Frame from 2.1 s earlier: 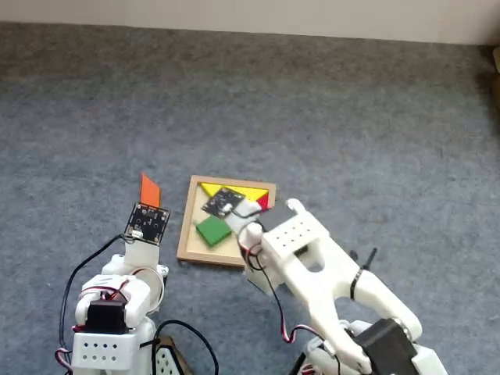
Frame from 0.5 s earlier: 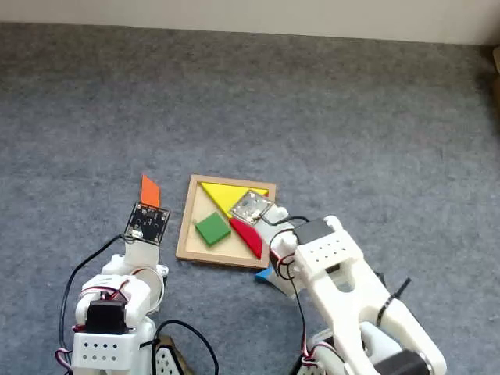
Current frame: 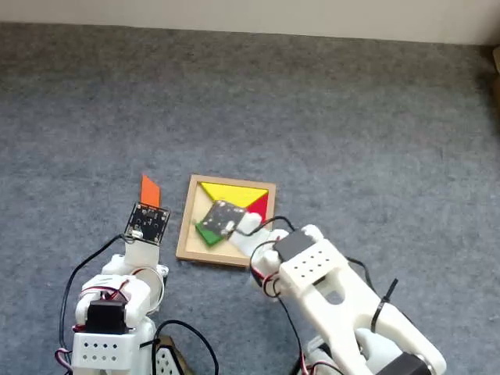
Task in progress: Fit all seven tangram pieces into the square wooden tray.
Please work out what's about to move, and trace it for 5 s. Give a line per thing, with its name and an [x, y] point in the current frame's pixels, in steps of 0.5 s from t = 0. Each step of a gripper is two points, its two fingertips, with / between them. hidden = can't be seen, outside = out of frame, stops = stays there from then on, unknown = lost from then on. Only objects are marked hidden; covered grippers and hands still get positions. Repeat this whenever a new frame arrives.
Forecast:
right gripper: [273, 293]/[282, 277] [266, 302]/[273, 286] [271, 309]/[279, 293] [270, 306]/[277, 291] [270, 301]/[277, 285] [278, 302]/[285, 286] [262, 284]/[269, 269] [250, 271]/[258, 256] [241, 260]/[250, 247] [280, 269]/[290, 256] [311, 267]/[321, 259]

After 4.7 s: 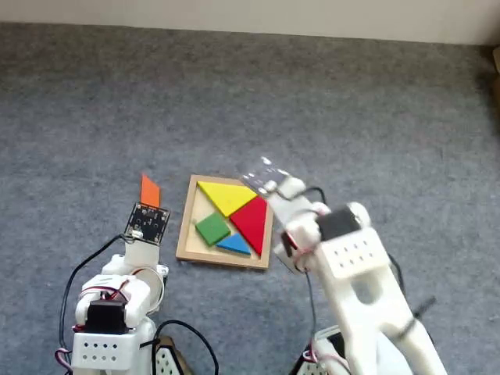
small tan triangle: hidden hidden hidden hidden hidden [145, 232] [142, 238] [141, 239] [132, 240] stops
left gripper: [131, 252]/[139, 253] [131, 252]/[139, 253] [131, 251]/[139, 253] [121, 248]/[129, 250] [121, 242]/[137, 251] [123, 236]/[149, 253] [130, 227]/[155, 239] [133, 225]/[154, 236] [120, 230]/[139, 238] [115, 237]/[145, 248] [122, 234]/[150, 244]
right gripper: [296, 272]/[305, 260] [321, 264]/[331, 259] [330, 259]/[339, 258] stops

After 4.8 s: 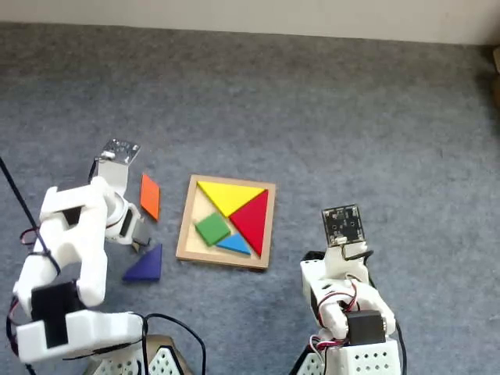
small tan triangle: [134, 241] hidden hidden hidden hidden hidden hidden [208, 228] [212, 223] stops
left gripper: [117, 237]/[148, 245] [130, 231]/[153, 241] [142, 225]/[158, 236] [164, 217]/[170, 232] [182, 215]/[183, 232] [200, 226]/[197, 245] [192, 220]/[192, 243] [187, 214]/[191, 236] [195, 211]/[202, 221] [198, 211]/[205, 220] [202, 223]/[209, 232]

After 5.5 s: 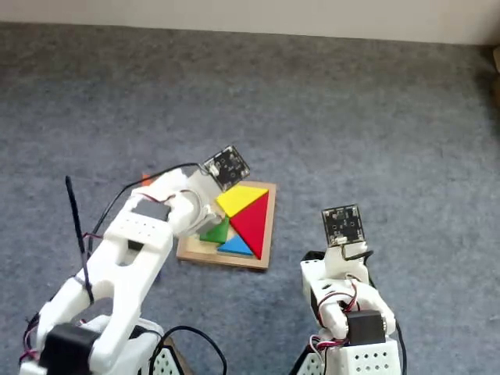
small tan triangle: [212, 214] [201, 199] [201, 199] hidden [201, 199] hidden [199, 201] [199, 201] [206, 206] [212, 212] [216, 216]
green square: [214, 229] [213, 236] [213, 236] [214, 236] [214, 236] [226, 236] stops
left gripper: [212, 212]/[220, 220] [196, 204]/[203, 212] [195, 212]/[202, 220] [198, 238]/[205, 247] [196, 232]/[202, 240] [208, 234]/[214, 242] [200, 193]/[206, 200] [202, 186]/[209, 192] [202, 196]/[209, 202] [202, 206]/[209, 212] [195, 203]/[204, 210]

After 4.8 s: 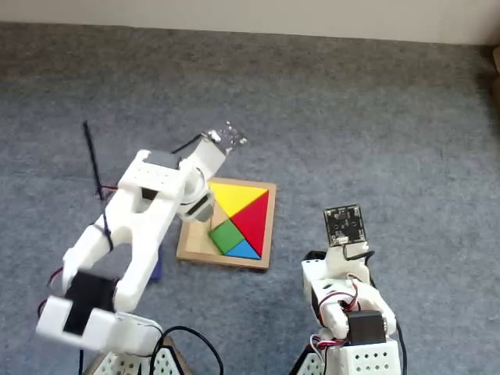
orange parallelogram: hidden [150, 197] [150, 197] [154, 199] [162, 201] [175, 204] [198, 205] [202, 212] [202, 209] stops
left gripper: [202, 212]/[209, 218] [164, 198]/[182, 209] [142, 197]/[169, 212] [147, 199]/[173, 212] [157, 198]/[177, 208] [171, 198]/[188, 206] [193, 198]/[210, 206] [192, 198]/[222, 213] [190, 202]/[198, 206] [192, 187]/[200, 190] [174, 206]/[192, 214]

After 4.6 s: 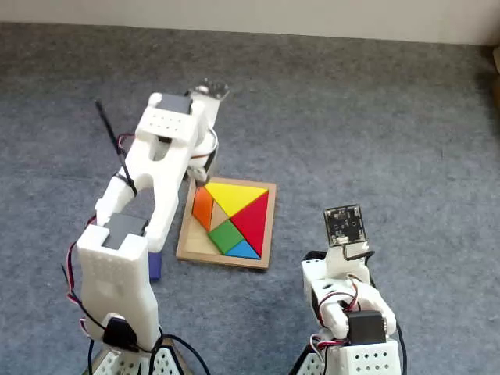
purple triangle: [148, 266] [148, 266] [148, 266] [148, 266] [148, 266] [137, 233] [118, 176] [100, 120] [102, 123] [102, 123] hidden
left gripper: [193, 184]/[201, 187] [169, 212]/[190, 221] [145, 240]/[179, 256] [139, 255]/[171, 270] [137, 266]/[164, 280] [129, 250]/[150, 262] [117, 217]/[133, 225] [105, 184]/[116, 187] [87, 159]/[125, 159] [83, 143]/[126, 142] [87, 137]/[123, 135]

